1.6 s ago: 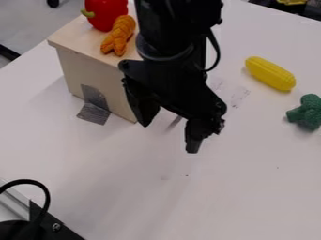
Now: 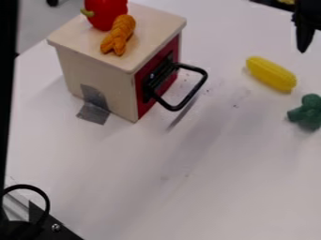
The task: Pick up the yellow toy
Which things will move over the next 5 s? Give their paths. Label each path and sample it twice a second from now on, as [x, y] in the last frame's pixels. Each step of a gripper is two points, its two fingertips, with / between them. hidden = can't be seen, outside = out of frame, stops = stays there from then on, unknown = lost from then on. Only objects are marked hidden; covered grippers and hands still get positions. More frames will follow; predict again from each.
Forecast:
yellow toy corn: [270, 74] [270, 74] [270, 74] [270, 74] [270, 74] [270, 74] [270, 74] [270, 74] [270, 74] [271, 74] [282, 67]
green toy broccoli: [308, 112] [308, 112] [308, 112] [310, 128] [306, 127] stops
black robot gripper: [302, 52]/[319, 62] [307, 72]/[319, 83] [311, 93]/[319, 103] [297, 107]/[319, 118] [294, 109]/[319, 120] [300, 82]/[318, 90] [272, 76]/[303, 79] [263, 73]/[297, 72] [265, 73]/[296, 70] [260, 79]/[287, 75] [268, 74]/[295, 75]

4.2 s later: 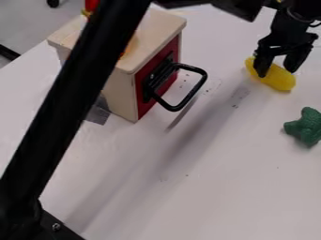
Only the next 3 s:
yellow toy corn: [270, 74] [271, 74] [292, 60] [316, 67] [315, 80] [310, 89] [311, 89]
black robot gripper: [262, 77]/[290, 72] [259, 80]/[285, 78] [277, 67]/[305, 71] [304, 72]/[319, 81] [301, 84]/[319, 94] [294, 90]/[319, 102] [298, 87]/[319, 98]

